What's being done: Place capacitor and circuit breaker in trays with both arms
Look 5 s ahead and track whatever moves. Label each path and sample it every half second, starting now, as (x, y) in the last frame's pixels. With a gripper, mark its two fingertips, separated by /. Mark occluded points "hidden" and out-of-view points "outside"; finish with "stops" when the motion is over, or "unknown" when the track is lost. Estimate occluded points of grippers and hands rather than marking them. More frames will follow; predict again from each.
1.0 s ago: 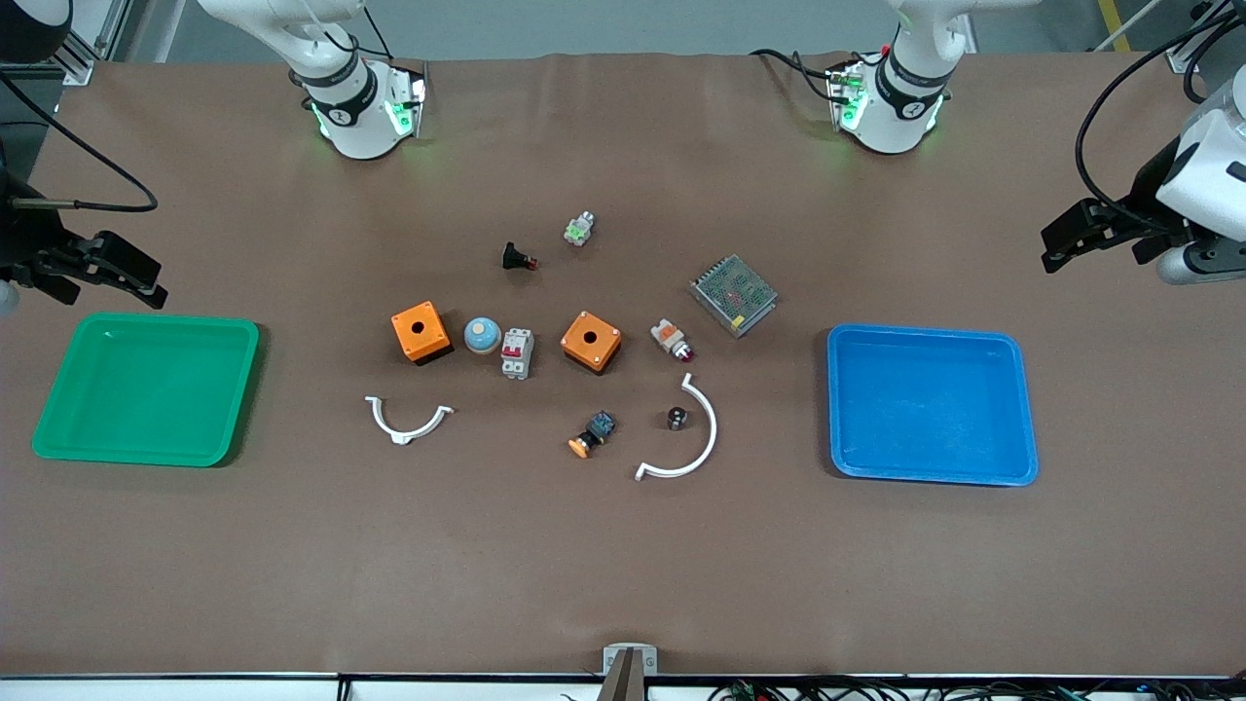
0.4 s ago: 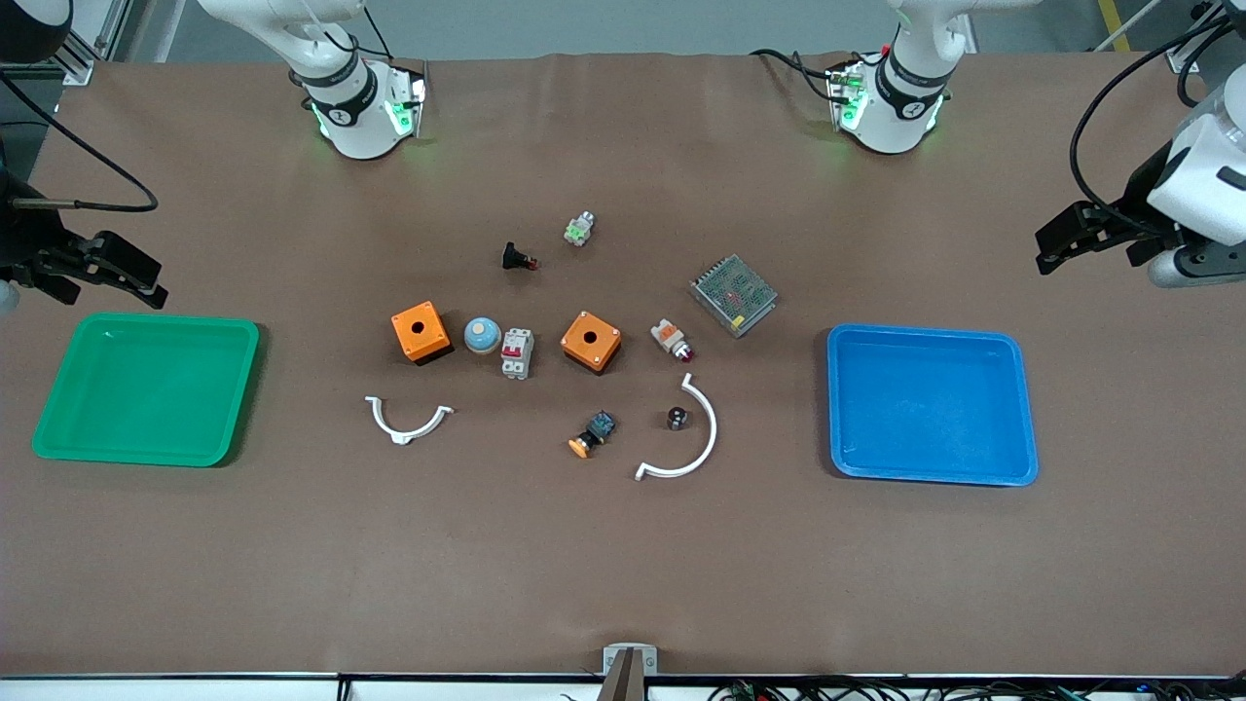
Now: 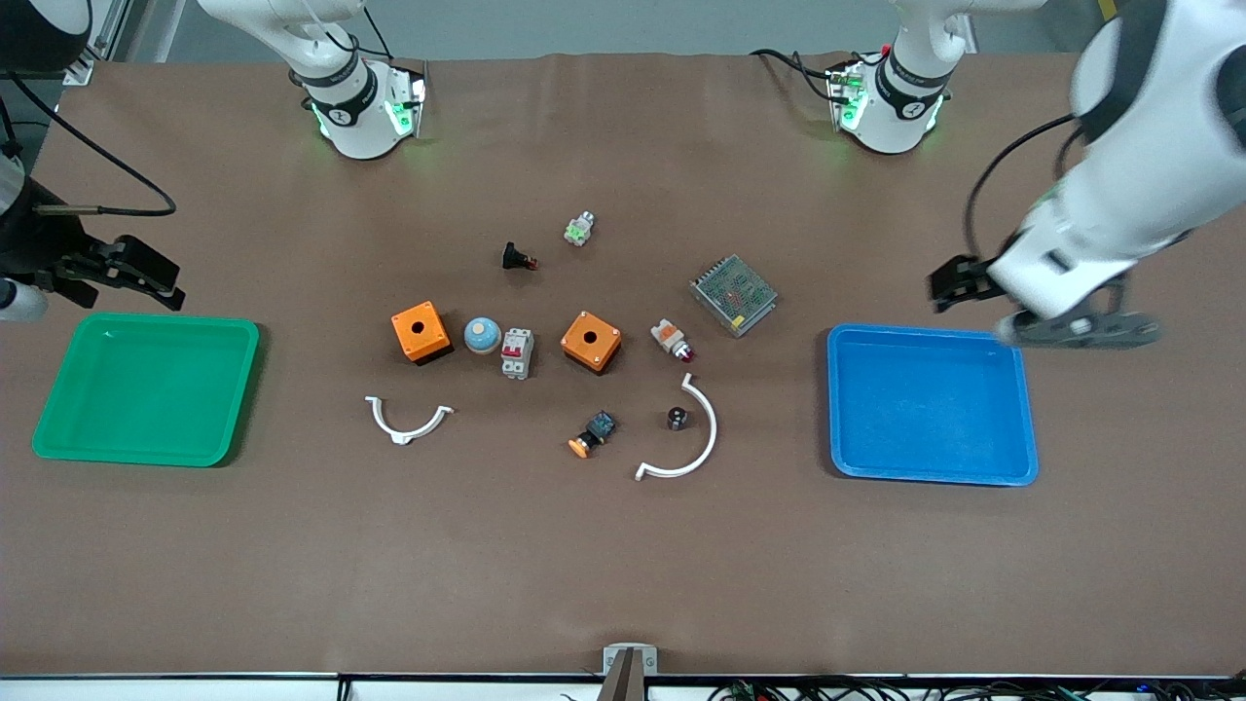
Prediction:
white and red circuit breaker: (516, 352) (516, 352) (516, 352) (516, 352) (516, 352) (516, 352) (516, 352) (516, 352) (463, 336) (353, 336) (229, 345)
robot's left gripper: (931, 311)/(1007, 312) (765, 383)/(828, 377) (691, 425)/(741, 411) (662, 430)/(700, 416) (653, 419)/(685, 407) (657, 420)/(685, 409) (670, 426)/(687, 419) (716, 438)/(734, 429) (837, 463)/(855, 451) (914, 470)/(931, 458) (962, 468)/(979, 456)
robot's right gripper: (99, 301)/(180, 304) (232, 308)/(307, 300) (414, 313)/(477, 309) (471, 333)/(525, 332) (482, 350)/(532, 349) (489, 348)/(538, 347) (501, 350)/(529, 349) (503, 350)/(524, 349) (466, 332)/(489, 332) (337, 332)/(364, 334) (199, 347)/(226, 347)

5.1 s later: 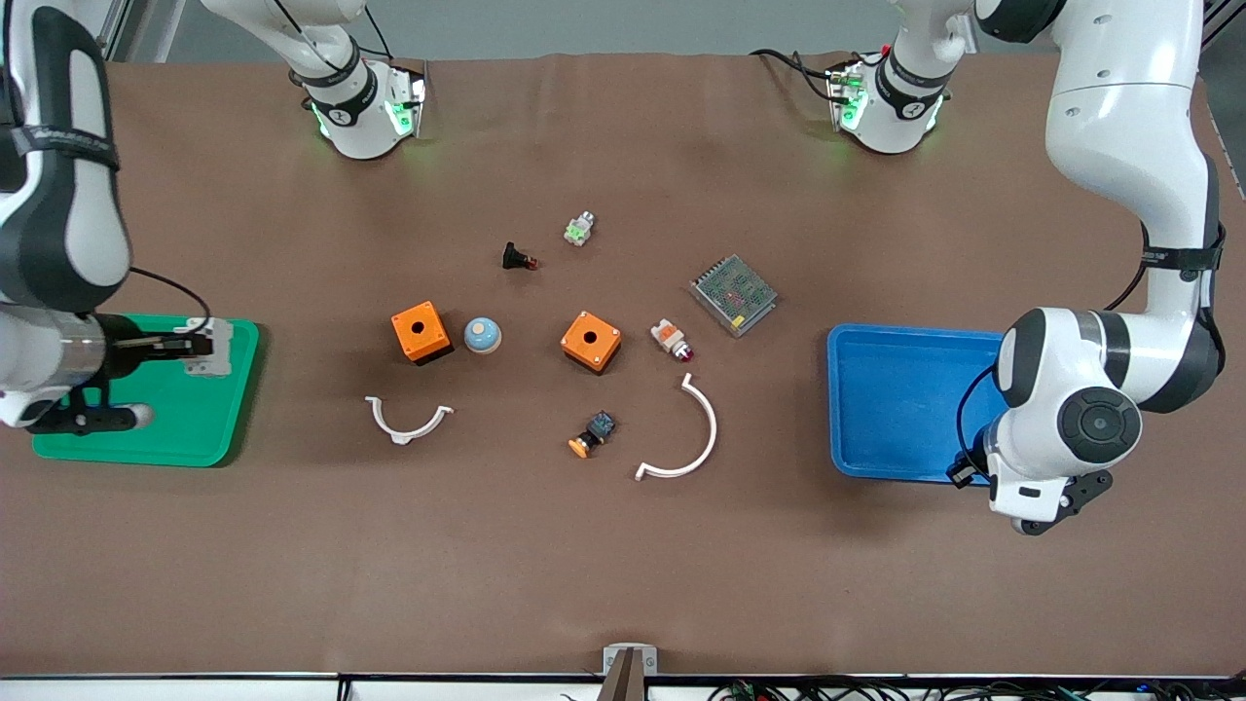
white and red circuit breaker: (208, 347) (143, 374) (123, 395) (111, 412) (137, 406) stops
robot's left gripper: (963, 465)/(980, 453) (948, 447)/(965, 436) (928, 414)/(944, 403) (915, 405)/(936, 391) (926, 430)/(971, 400) (994, 440)/(1052, 410) (1042, 390)/(1116, 365) (1057, 308)/(1134, 290) (1070, 245)/(1152, 234) (1093, 218)/(1179, 212) (1101, 214)/(1186, 206)
robot's right gripper: (183, 348)/(209, 347) (117, 374)/(143, 371) (102, 405)/(126, 403) (81, 412)/(105, 412) (115, 406)/(137, 405) (122, 403)/(145, 403) (88, 398)/(141, 396) (14, 360)/(80, 357) (21, 319)/(94, 317) (73, 299)/(146, 296) (114, 304)/(184, 300)

